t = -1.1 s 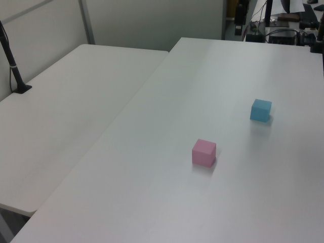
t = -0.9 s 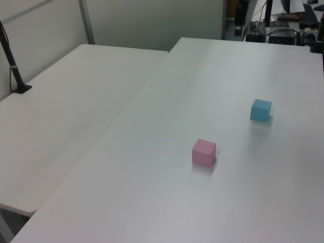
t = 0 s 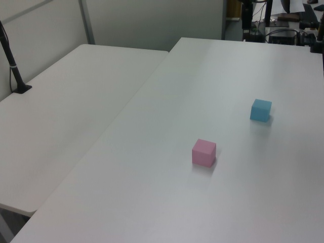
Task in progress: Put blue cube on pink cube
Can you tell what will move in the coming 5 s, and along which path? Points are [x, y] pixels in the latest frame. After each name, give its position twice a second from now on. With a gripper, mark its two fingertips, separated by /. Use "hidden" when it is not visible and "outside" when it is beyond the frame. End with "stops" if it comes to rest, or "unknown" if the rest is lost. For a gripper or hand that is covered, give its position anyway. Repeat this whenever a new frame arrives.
blue cube: [261, 110] [261, 110] [261, 110] [261, 110] [261, 110] [261, 110] [261, 110] [261, 110] [261, 111] [257, 106] [253, 86]
gripper: [247, 29]/[246, 39] [254, 35]/[253, 45] [261, 53]/[258, 64] [265, 69]/[261, 81] [267, 73]/[263, 84] [266, 86]/[261, 98] [265, 95]/[261, 107] [264, 98]/[260, 111] [265, 101]/[262, 114] [260, 100]/[258, 109] [257, 81]/[254, 88]

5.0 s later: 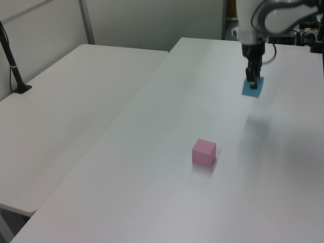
blue cube: [253, 87] [243, 78] [231, 85] [219, 104] [211, 125] [209, 134] [205, 139] stops
gripper: [257, 81]/[254, 89] [247, 70]/[244, 77] [237, 75]/[232, 82] [224, 102]/[219, 109] [216, 120]/[211, 129] [215, 127]/[209, 135] [213, 126]/[204, 141] [208, 115]/[196, 130] [217, 75]/[204, 88] [237, 34]/[225, 45] [246, 18]/[238, 29]

